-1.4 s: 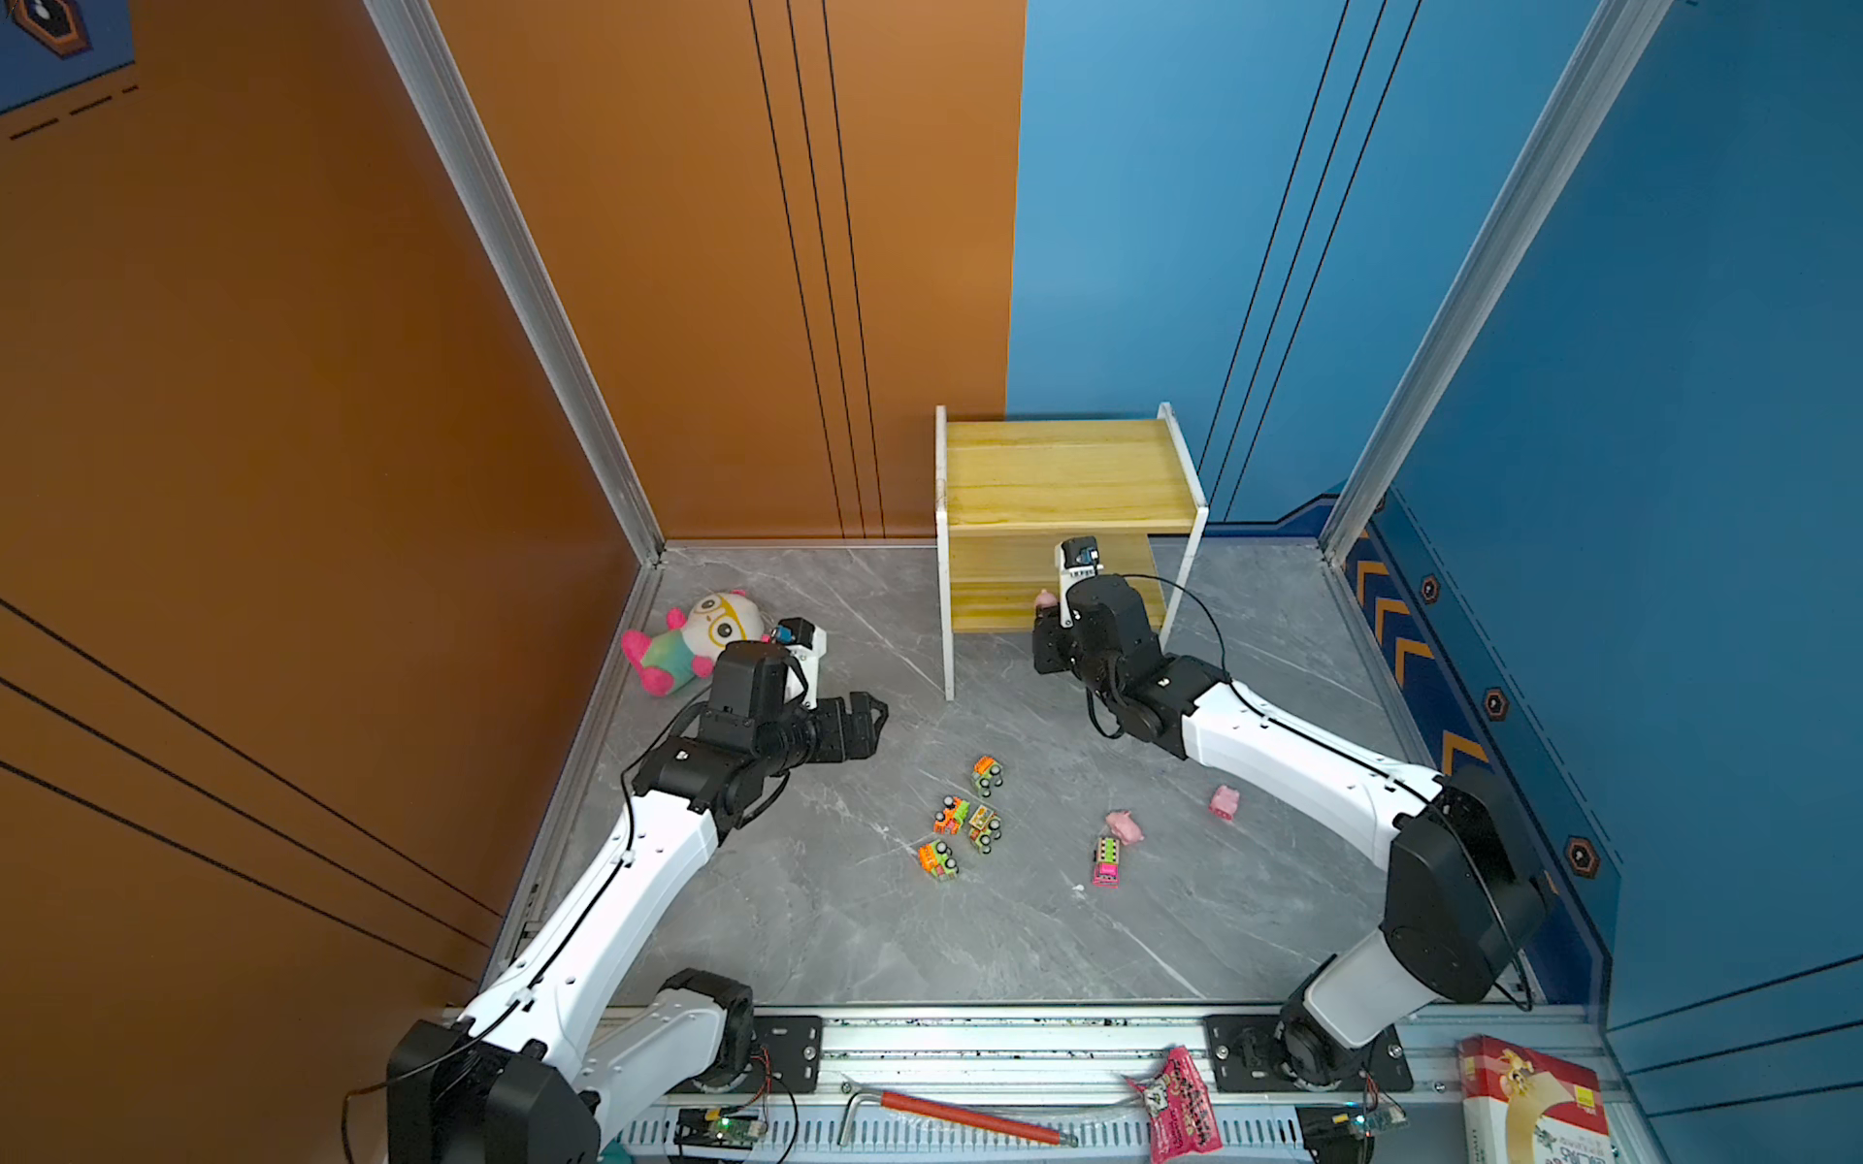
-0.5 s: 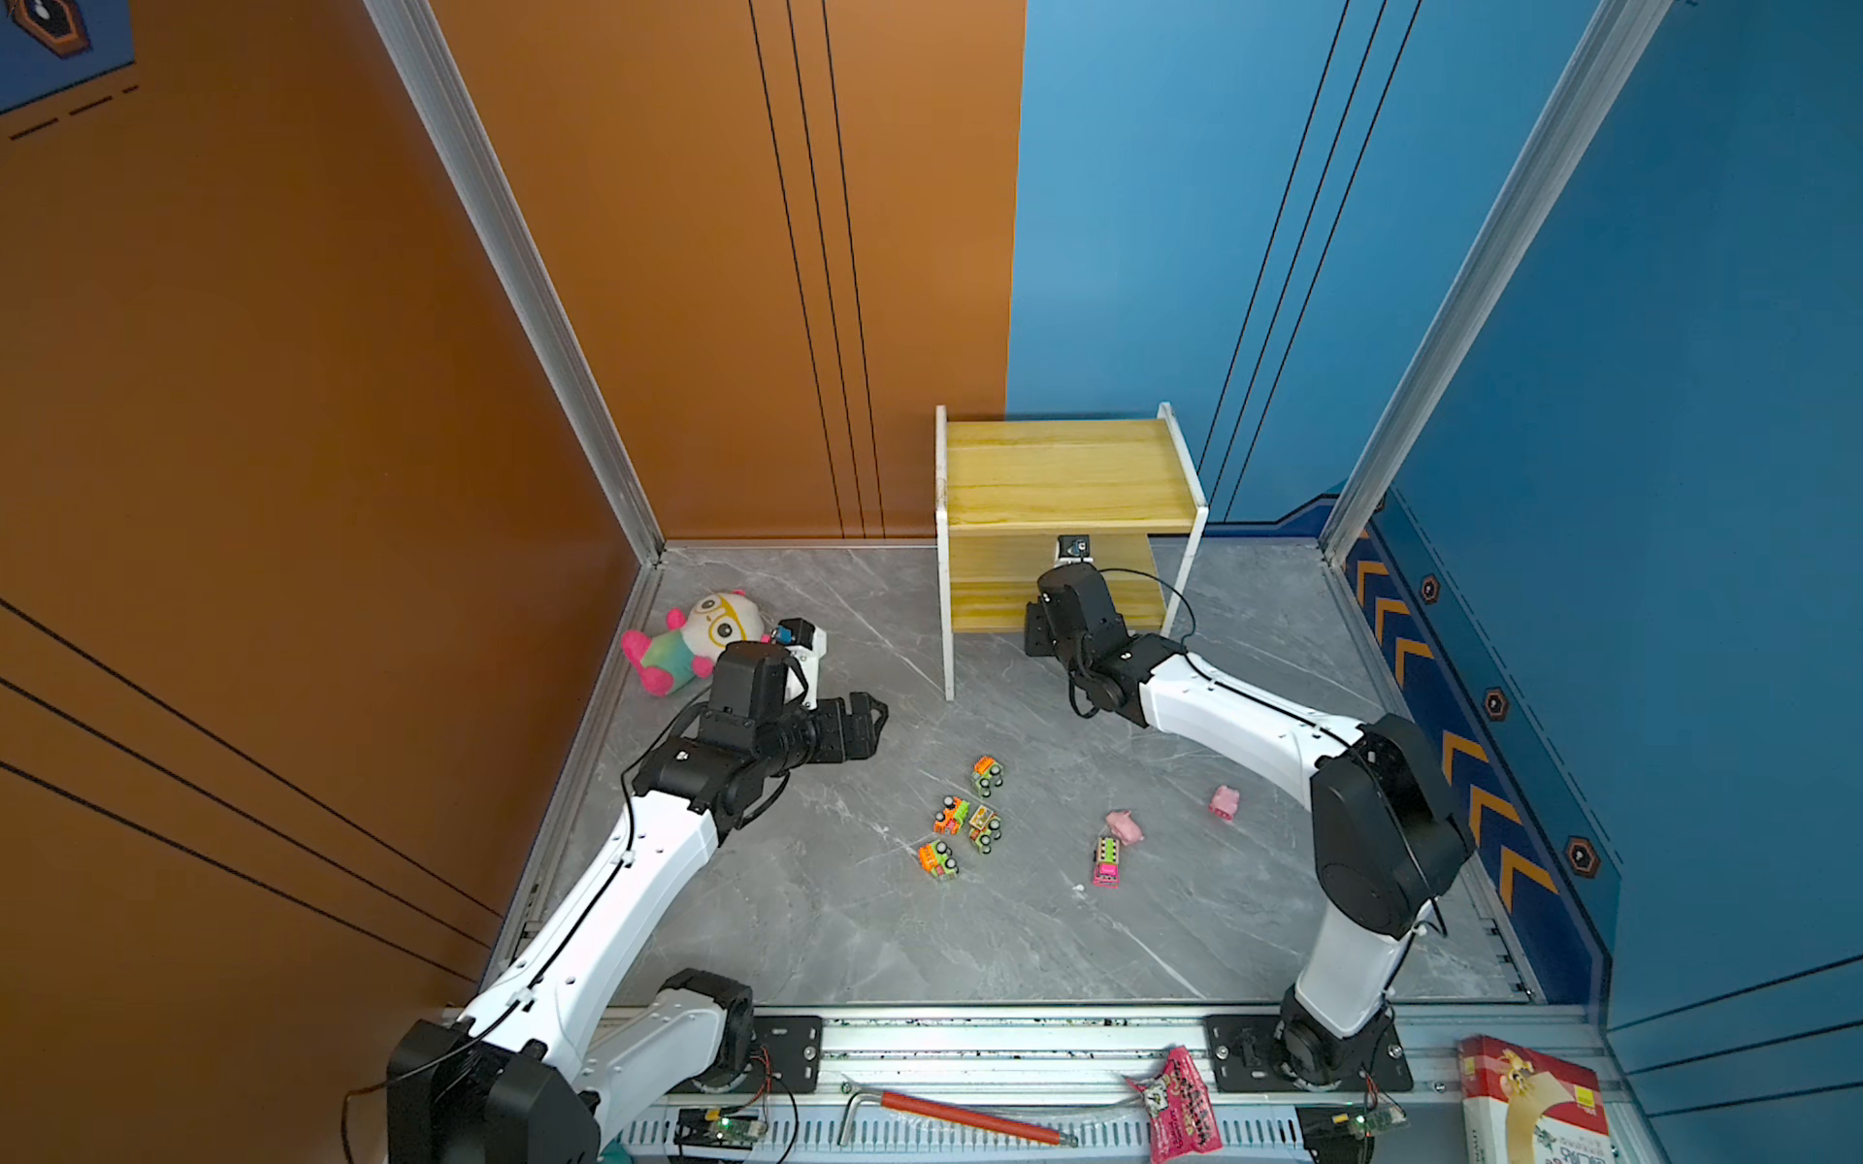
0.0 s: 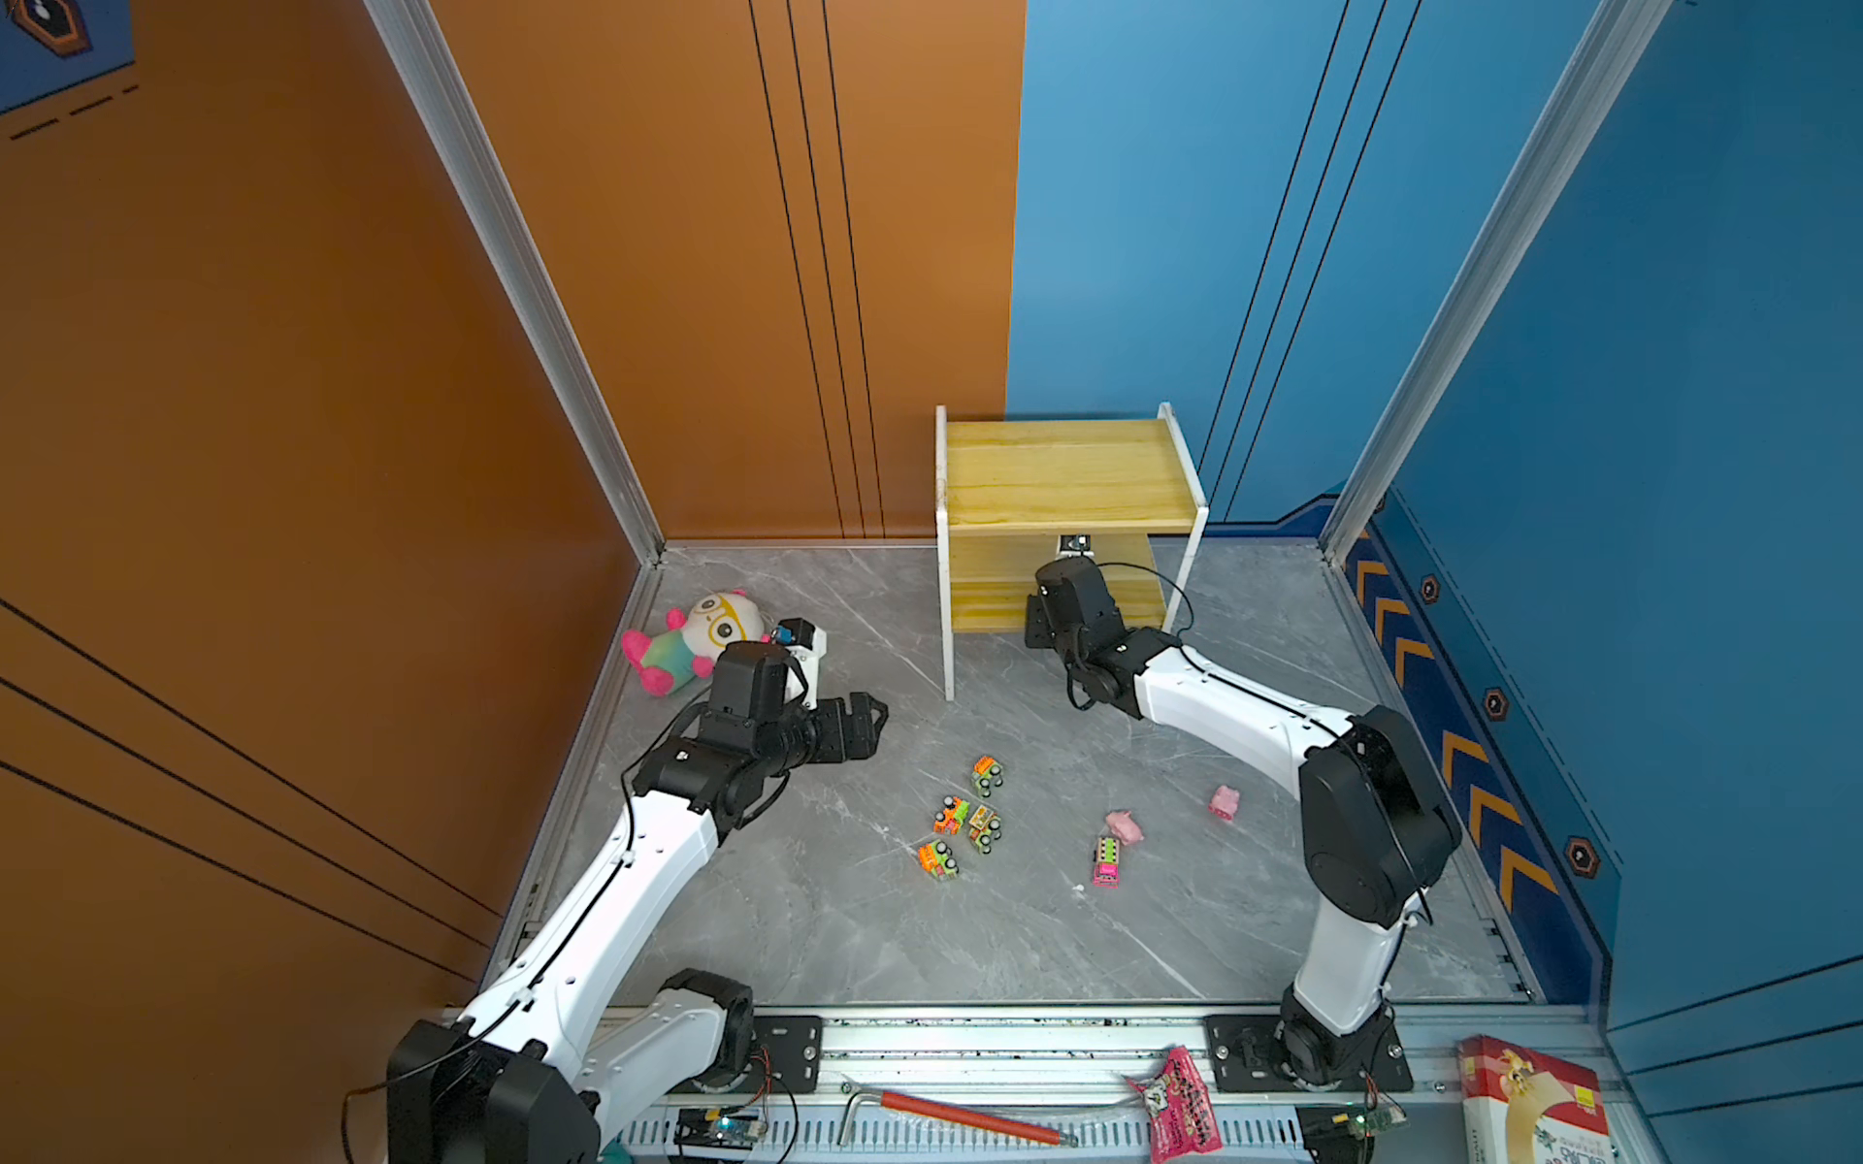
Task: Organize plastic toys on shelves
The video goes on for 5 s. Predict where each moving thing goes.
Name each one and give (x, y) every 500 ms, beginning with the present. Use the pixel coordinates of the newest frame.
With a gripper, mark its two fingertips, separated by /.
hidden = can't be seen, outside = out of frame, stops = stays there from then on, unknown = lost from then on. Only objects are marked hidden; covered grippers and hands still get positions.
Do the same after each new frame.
pink toy pig: (1223, 800) (1223, 800) (1223, 800) (1223, 800) hidden hidden hidden hidden (1092, 742) (1063, 713) (1053, 697)
robot's left gripper: (821, 714)/(885, 711) (821, 714)/(885, 711) (821, 715)/(885, 712) (822, 716)/(885, 713) (829, 718)/(892, 716) (829, 718)/(892, 716) (829, 718)/(892, 716) (866, 724)/(927, 738) (973, 756)/(1024, 803) (998, 720)/(1047, 769) (1013, 688)/(1056, 736)
robot's right gripper: (1045, 595)/(1064, 596) (1038, 594)/(1072, 595) (1044, 610)/(1083, 609) (1092, 678)/(1134, 681) (1194, 762)/(1232, 781) (1216, 788)/(1250, 809) (1215, 797)/(1232, 806) (1154, 763)/(1168, 770) (1071, 732)/(1082, 741) (1051, 701)/(1058, 712) (1047, 692)/(1053, 704)

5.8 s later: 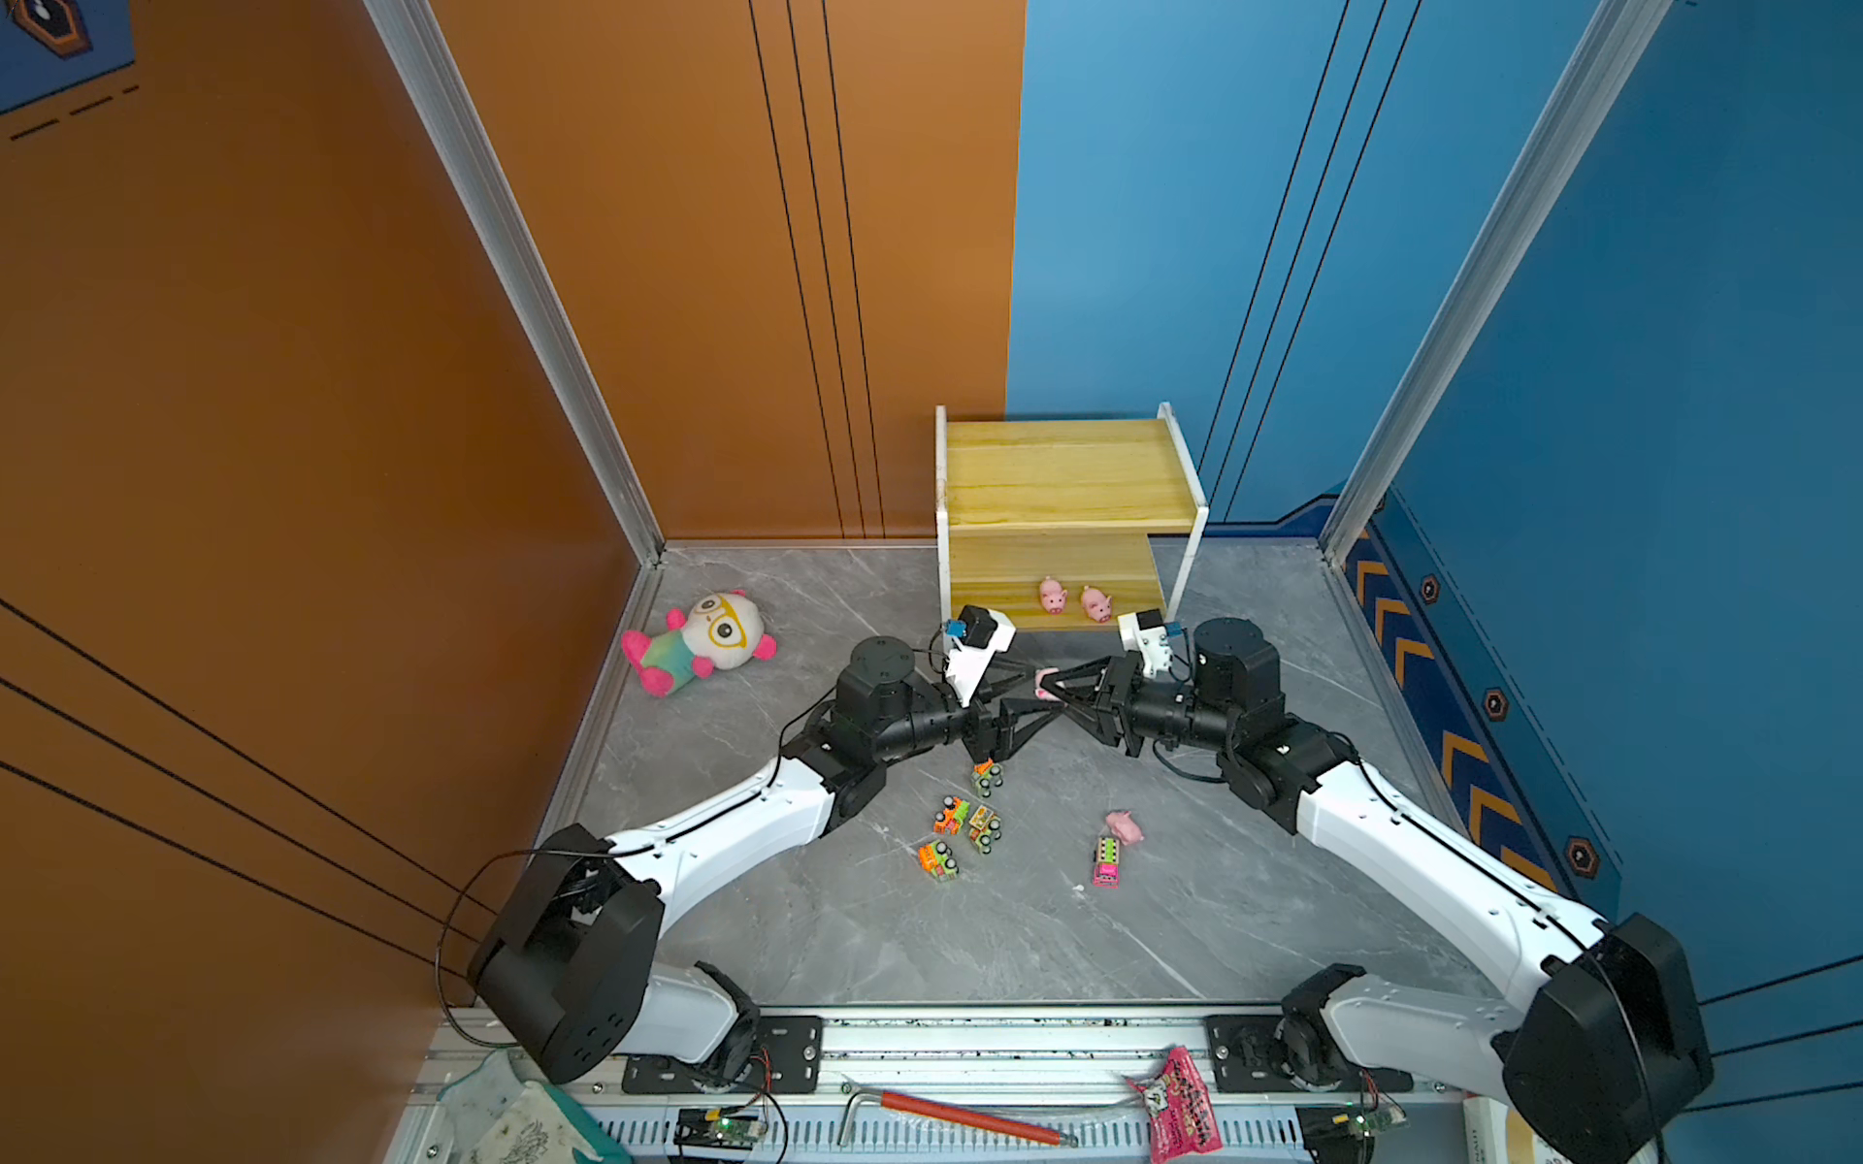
pink toy pig: (1048, 687) (1045, 681) (1037, 679) (1009, 686) (923, 719) hidden hidden (859, 797) stops
robot's left gripper: (1035, 672)/(1061, 707) (1041, 672)/(1062, 704) (1047, 670)/(1061, 694) (1018, 683)/(1034, 700) (882, 745)/(912, 751) (834, 795)/(866, 795) (842, 803)/(875, 805) (836, 784)/(892, 790) (769, 706)/(841, 693) (736, 705)/(797, 673) (737, 699)/(796, 666)
robot's right gripper: (1043, 683)/(1047, 696) (1041, 679)/(1045, 691) (1038, 675)/(1042, 688) (1047, 677)/(1058, 698) (1072, 696)/(1101, 702) (1053, 738)/(1085, 733) (1044, 746)/(1077, 739) (1036, 752)/(1078, 740) (962, 780)/(1009, 740) (884, 821)/(920, 774) (852, 810)/(878, 768)

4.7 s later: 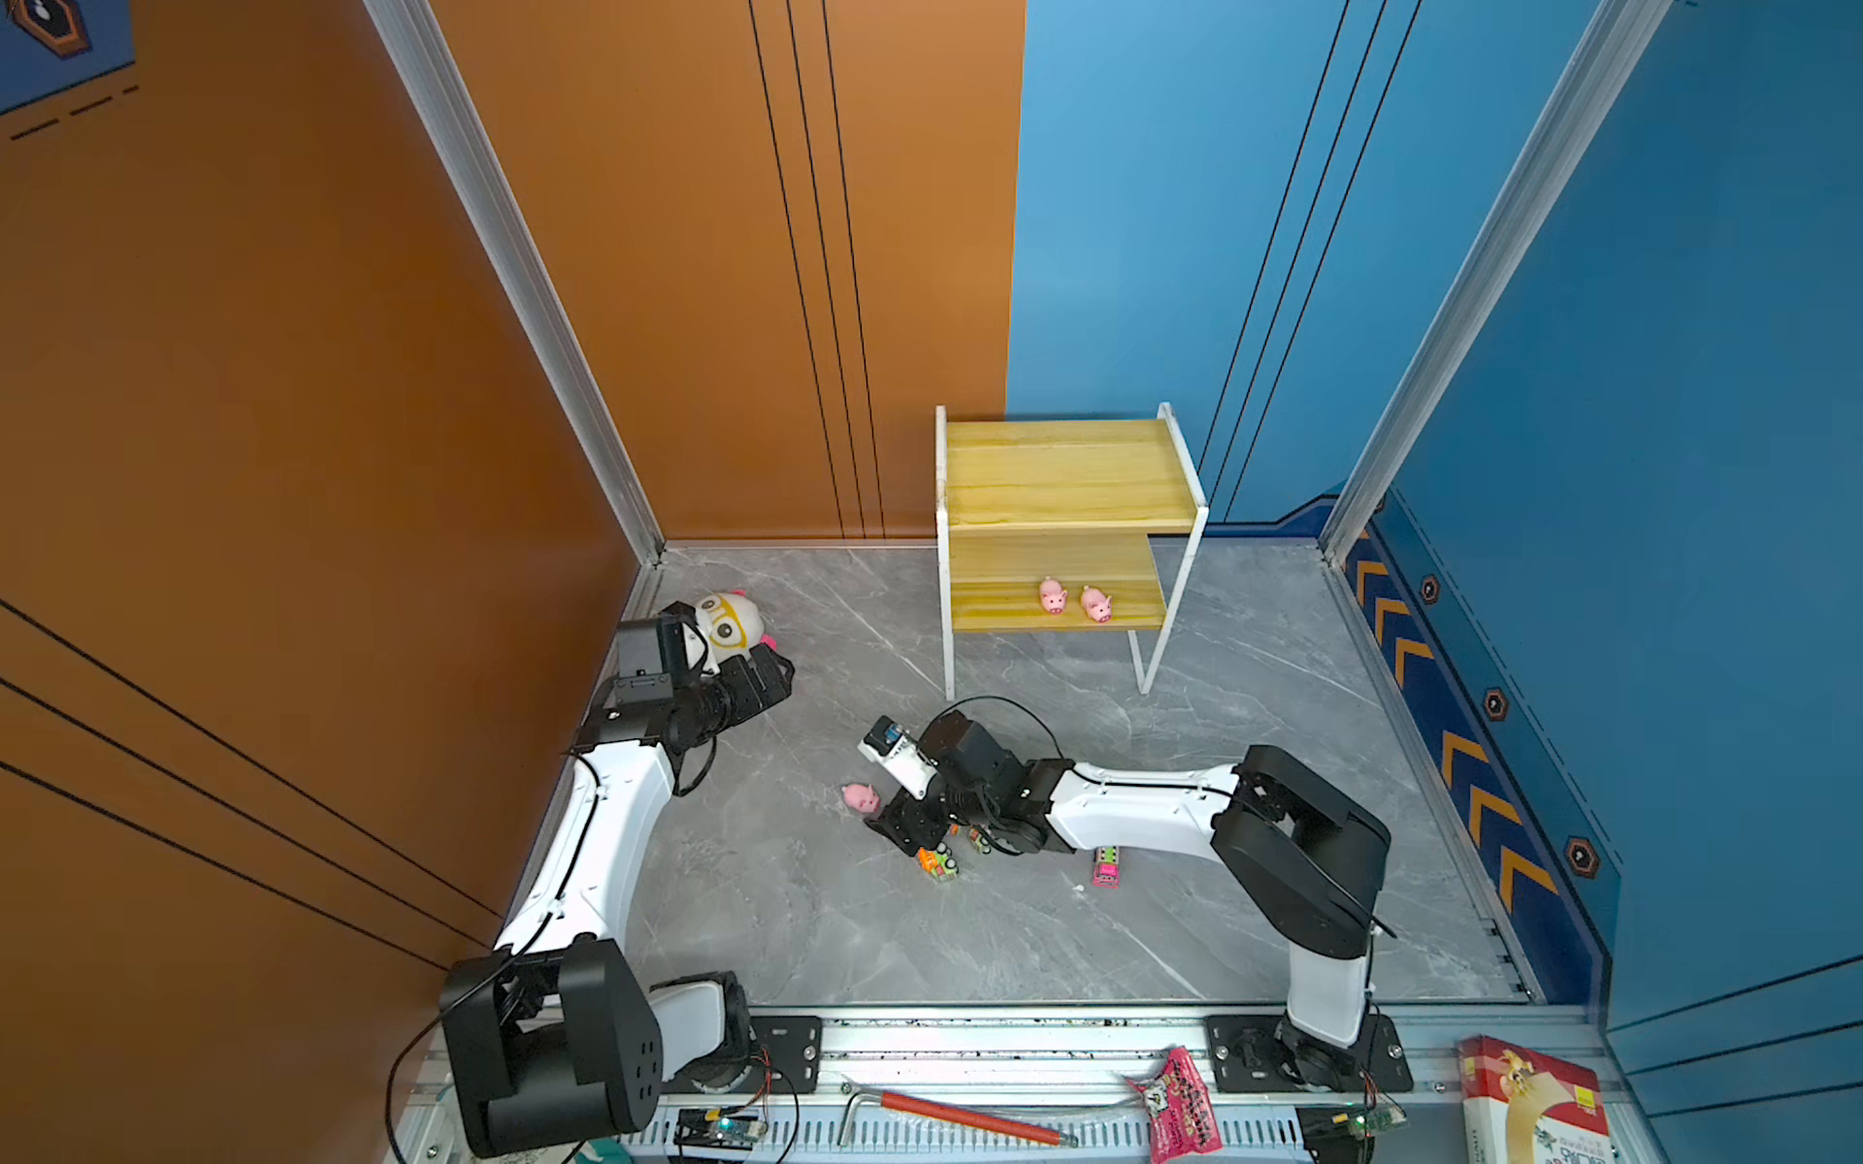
pink toy pig: (859, 797) (859, 797) (858, 797) (876, 770) (927, 702) (958, 661) hidden hidden hidden hidden hidden
robot's left gripper: (733, 701)/(792, 668) (738, 697)/(796, 664) (740, 695)/(797, 663) (739, 695)/(796, 663) (752, 690)/(811, 663) (776, 687)/(836, 667) stops
robot's right gripper: (868, 820)/(899, 775) (850, 810)/(874, 771) (854, 811)/(872, 783) (855, 809)/(863, 795) (882, 718)/(893, 706) (990, 666)/(1004, 661) (1005, 621)/(1021, 620) (1007, 617)/(1024, 617) (1000, 612)/(1018, 613) (998, 600)/(1016, 601) (986, 595)/(1024, 597)

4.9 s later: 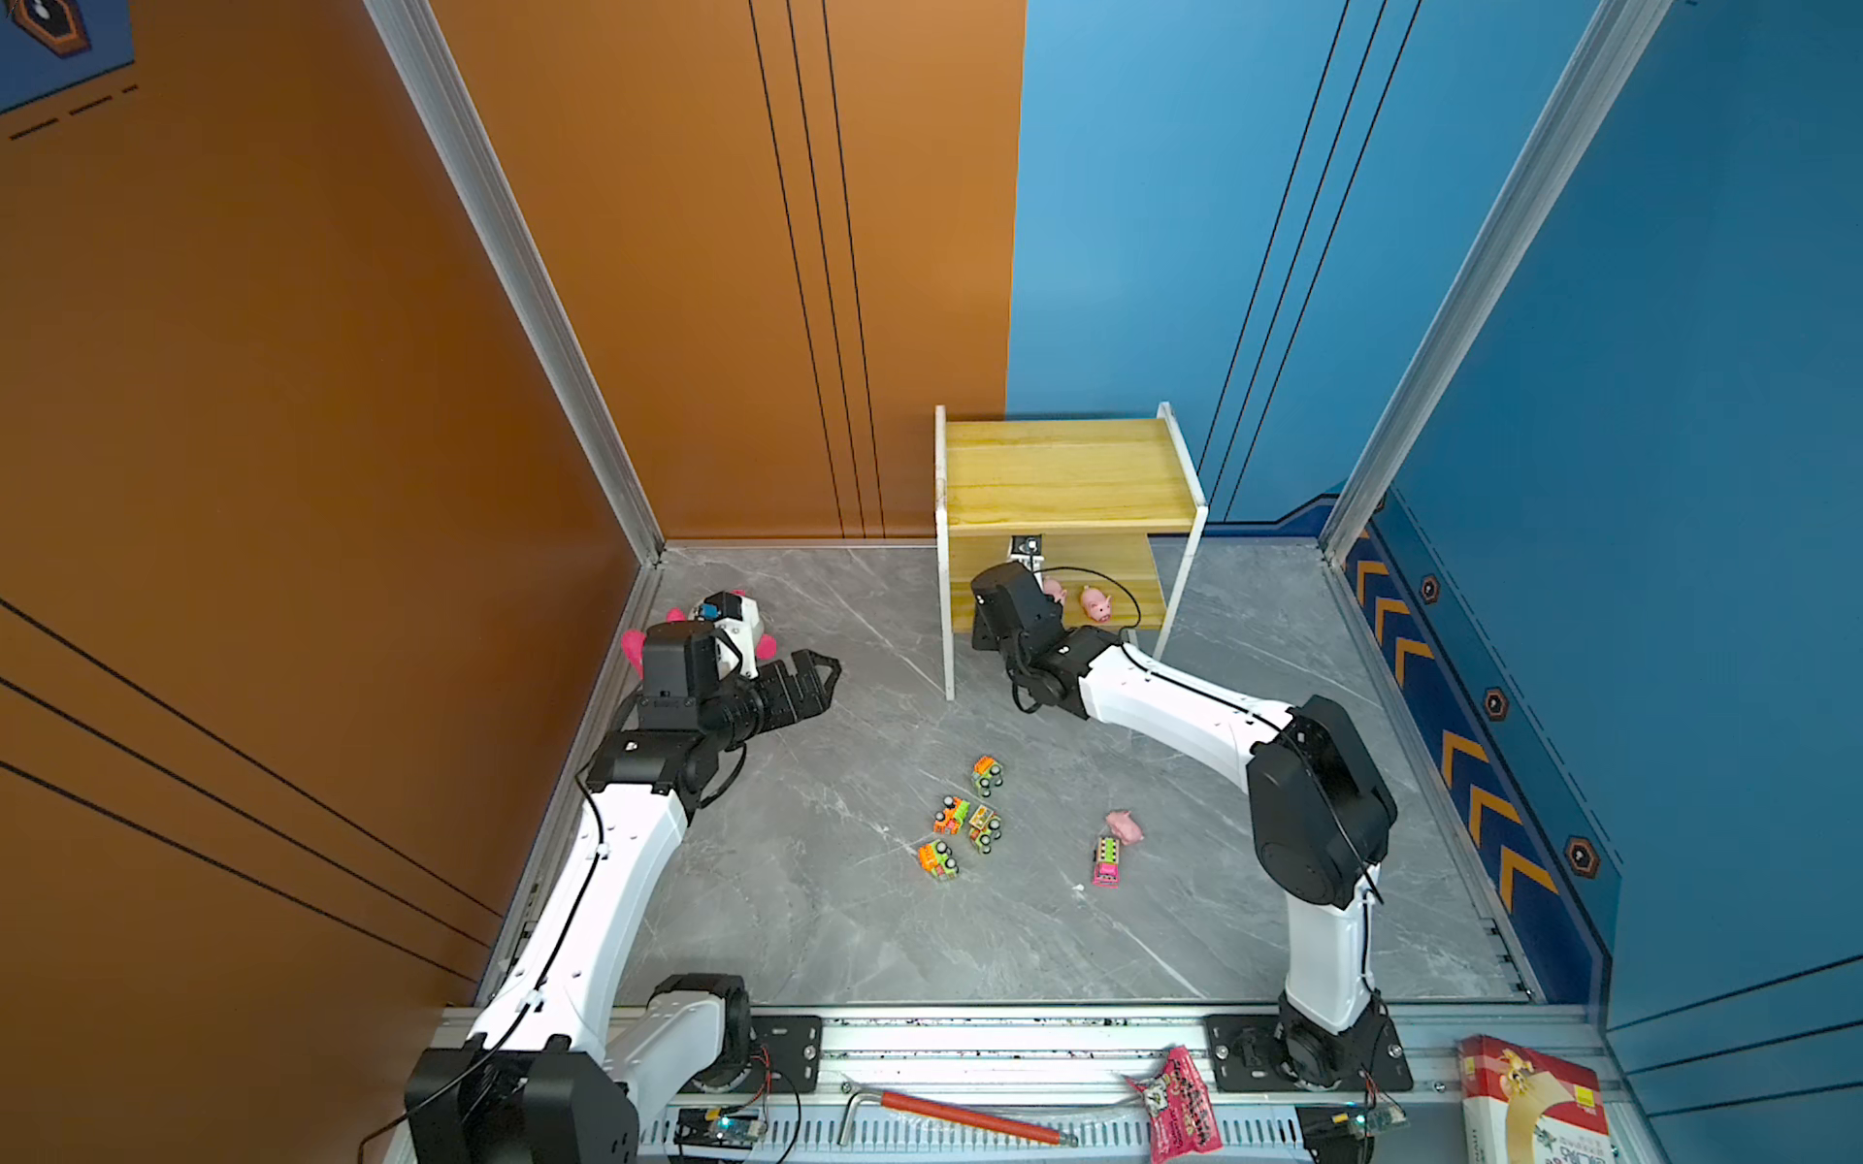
robot's left gripper: (779, 686)/(839, 667) (779, 686)/(838, 667) (781, 687)/(840, 668) (821, 700)/(884, 694) (837, 709)/(904, 713) stops
robot's right gripper: (988, 597)/(1023, 599) (993, 609)/(1036, 611) (1039, 672)/(1084, 678) (1128, 751)/(1171, 770) (1128, 788)/(1168, 813) (1110, 810)/(1150, 839) (1096, 808)/(1120, 824) (1066, 771)/(1091, 779) (1091, 789)/(1144, 799) (1076, 811)/(1124, 822) (1077, 812)/(1107, 819)

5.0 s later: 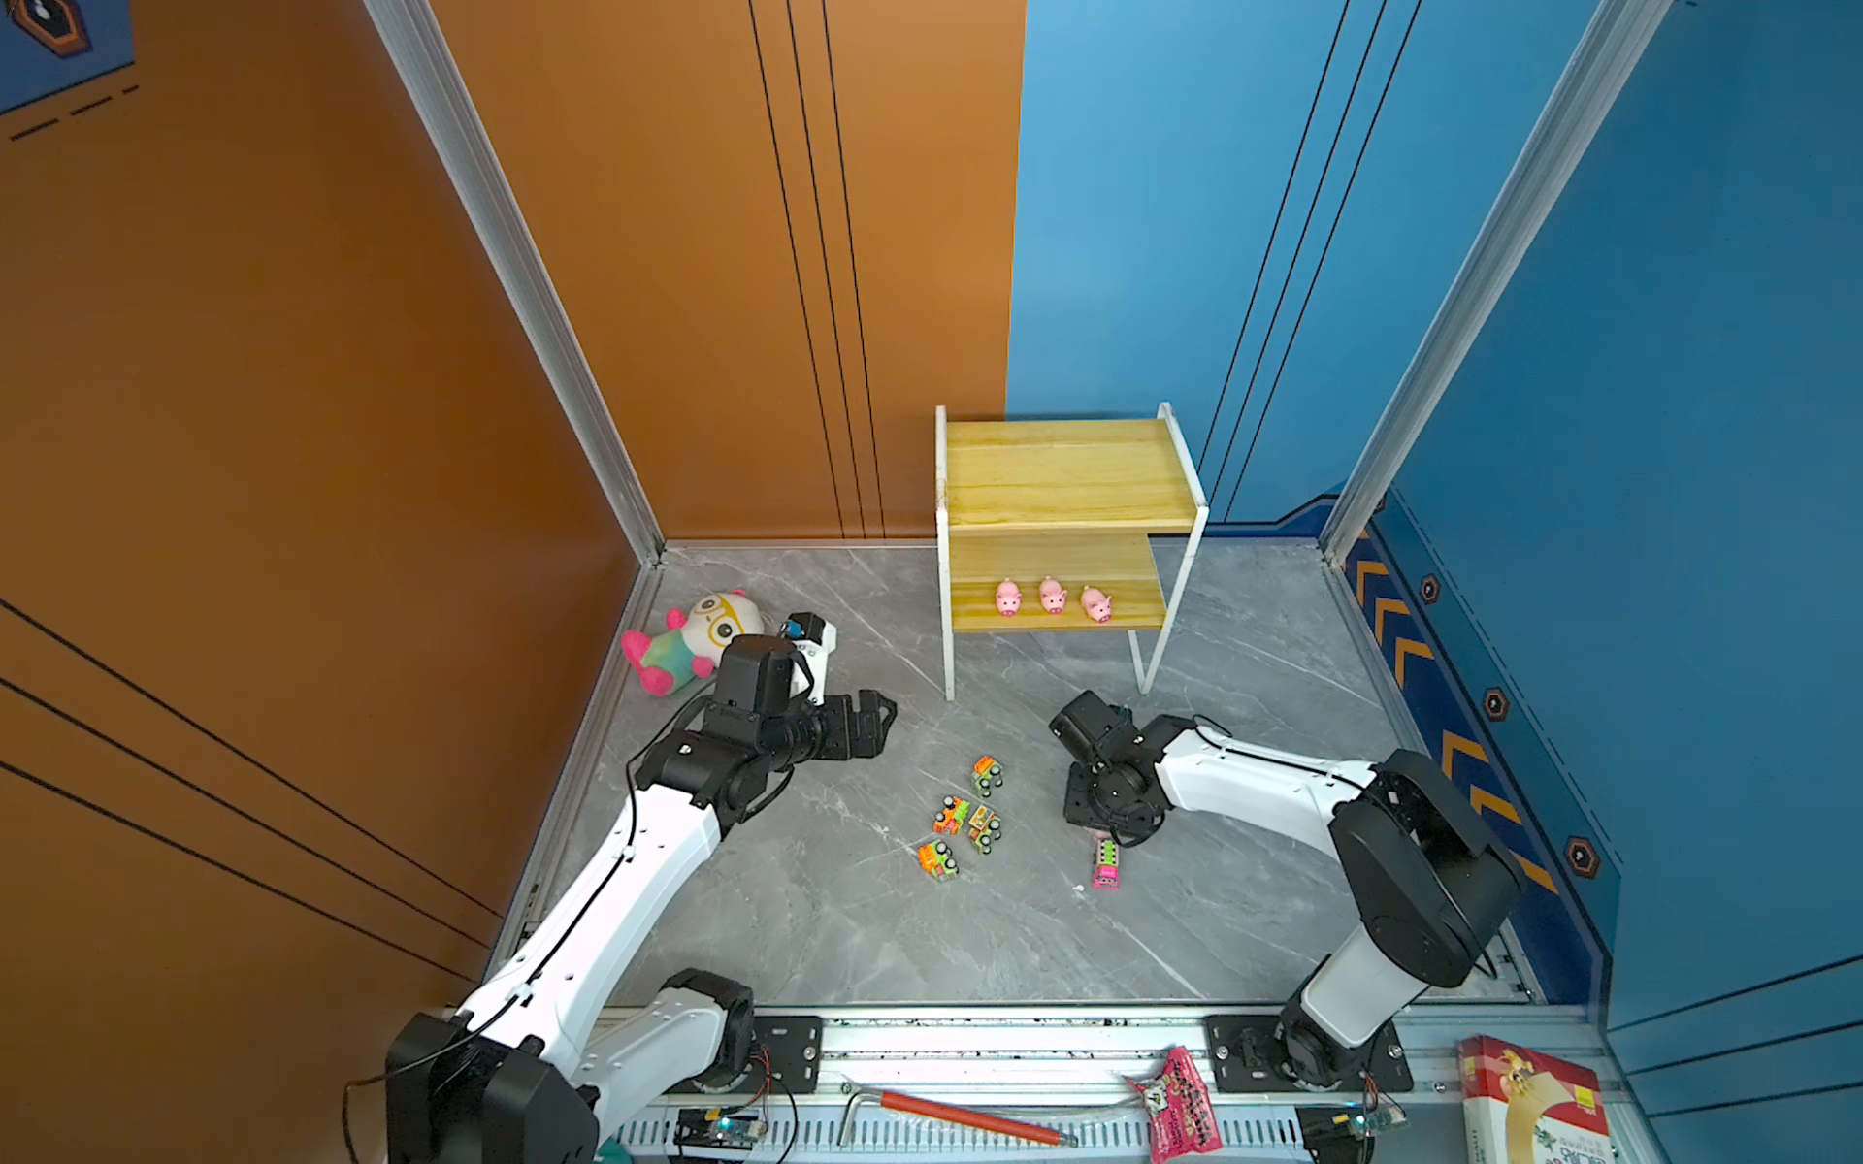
robot's right gripper: (1077, 812)/(1107, 819) (1082, 801)/(1104, 803) (1081, 808)/(1113, 806) (1084, 815)/(1116, 812) (1064, 815)/(1090, 812) (1061, 832)/(1084, 828) (1070, 826)/(1109, 819) (1069, 830)/(1115, 822) (1076, 831)/(1105, 827) (1113, 789)/(1141, 789) (1142, 789)/(1173, 789)

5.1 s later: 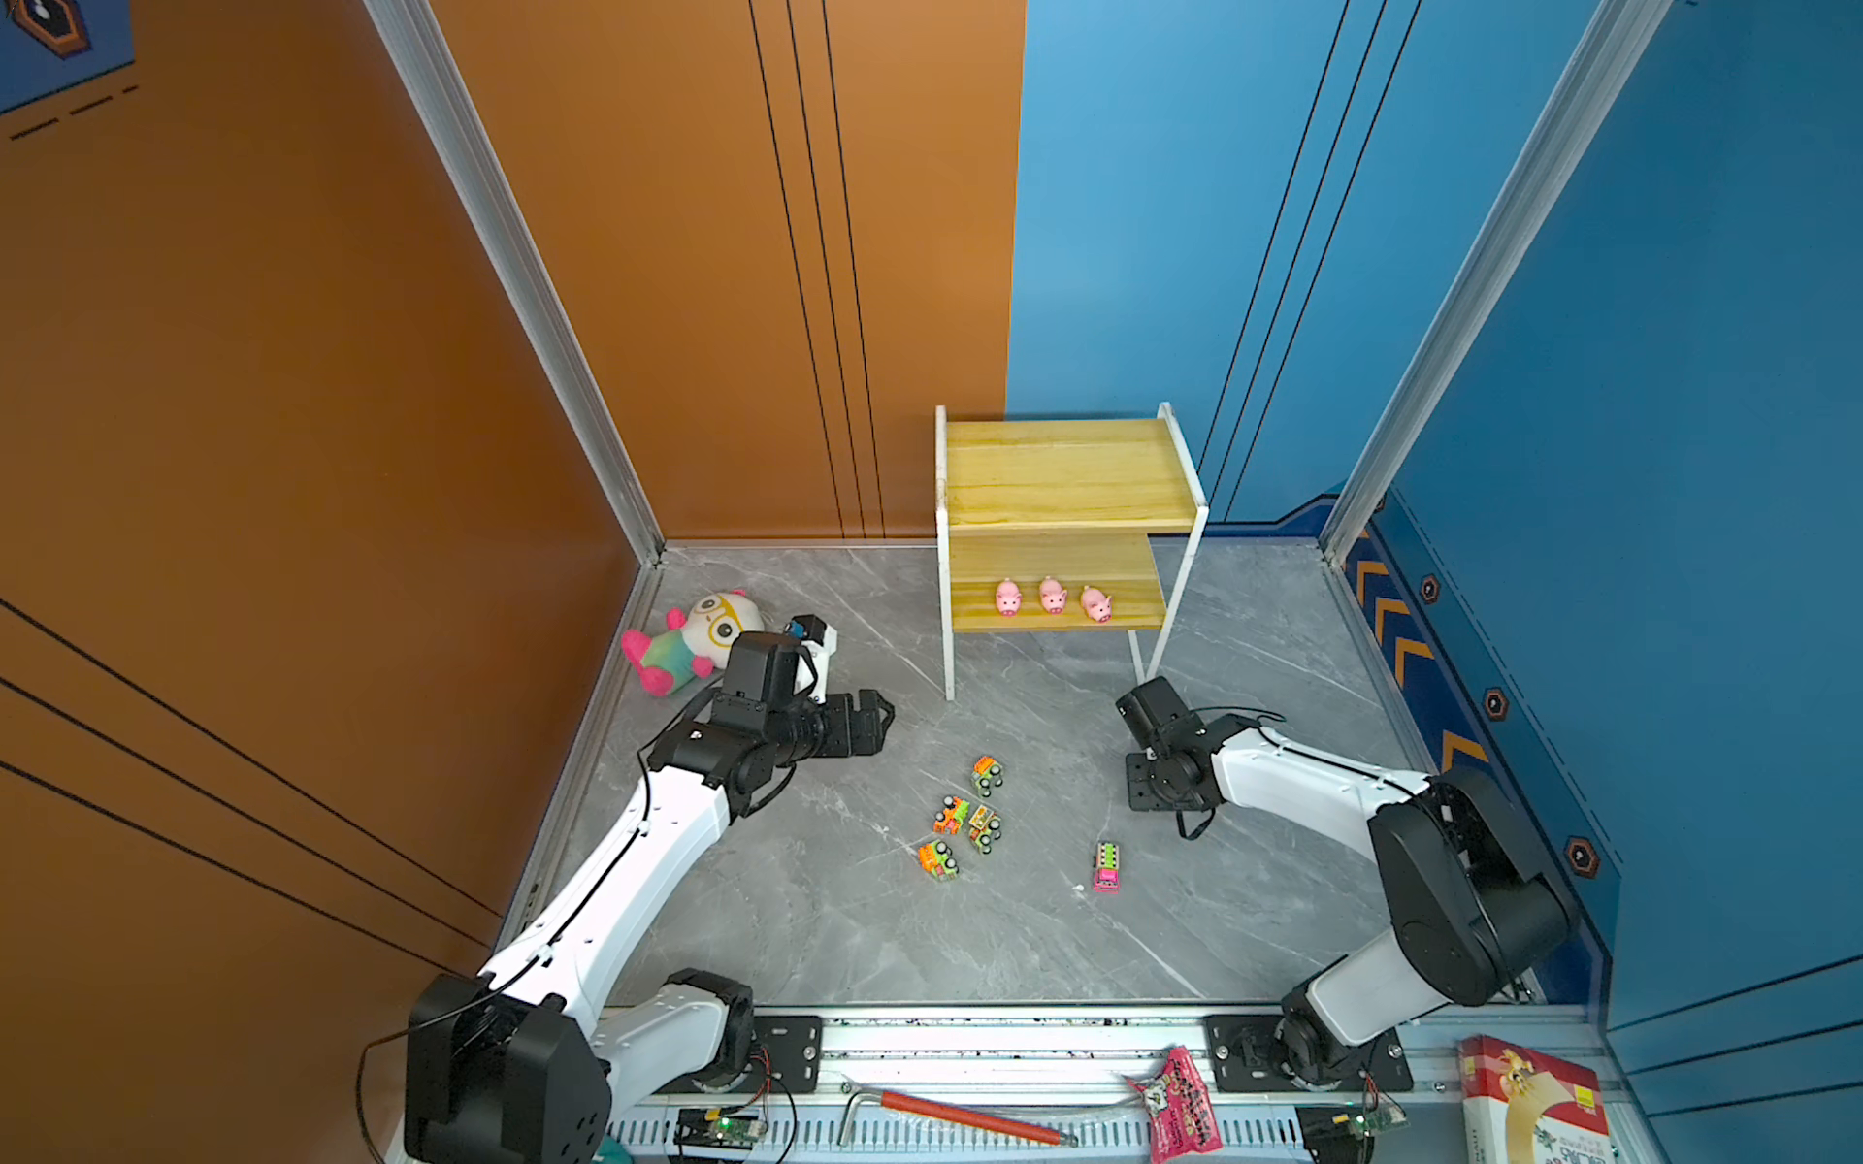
pink toy pig: hidden (1159, 794) (1159, 794) (1159, 794) (1159, 794) (1159, 794) (1147, 790) (1125, 802) stops
robot's right gripper: (1140, 790)/(1176, 789) (1133, 762)/(1190, 769) (1172, 769)/(1214, 810) (1174, 766)/(1200, 812) (1158, 776)/(1182, 821) (1155, 780)/(1176, 815) (1149, 781)/(1164, 795) (1099, 793)/(1126, 792) (1098, 787)/(1145, 775) (1114, 781)/(1166, 777) (1108, 784)/(1153, 797)

